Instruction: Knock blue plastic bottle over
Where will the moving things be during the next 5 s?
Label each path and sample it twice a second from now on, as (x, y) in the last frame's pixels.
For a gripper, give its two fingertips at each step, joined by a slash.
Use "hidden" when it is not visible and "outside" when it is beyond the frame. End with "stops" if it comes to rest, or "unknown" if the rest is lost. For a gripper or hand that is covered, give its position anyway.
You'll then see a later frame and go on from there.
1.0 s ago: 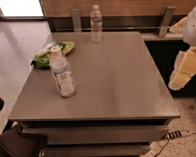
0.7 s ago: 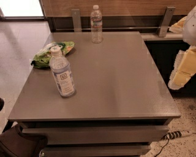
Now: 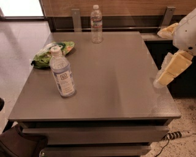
robot gripper: (157, 86)/(159, 33) (138, 86)/(145, 38) (120, 82)/(131, 36) (110, 81)/(121, 37) (107, 82)/(119, 39) (96, 83)/(108, 42) (86, 85)/(96, 44) (75, 88)/(85, 48) (65, 93)/(74, 52) (60, 93)/(67, 56) (55, 85)/(61, 63)

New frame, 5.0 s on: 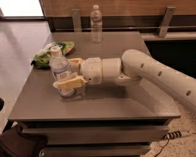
blue-labeled plastic tea bottle: (62, 73) (61, 72) (60, 73) (62, 71) (68, 62) (72, 57) (70, 60) (69, 70) (71, 78) (70, 81) (66, 88)
robot gripper: (55, 85)/(61, 63) (54, 82)/(60, 64) (53, 83)/(59, 65) (56, 81)/(61, 63) (62, 73)/(67, 55) (67, 68)/(72, 52) (65, 71)/(70, 55) (64, 81)/(70, 65) (66, 88)/(72, 72) (66, 90)/(72, 71) (65, 95)/(73, 66)

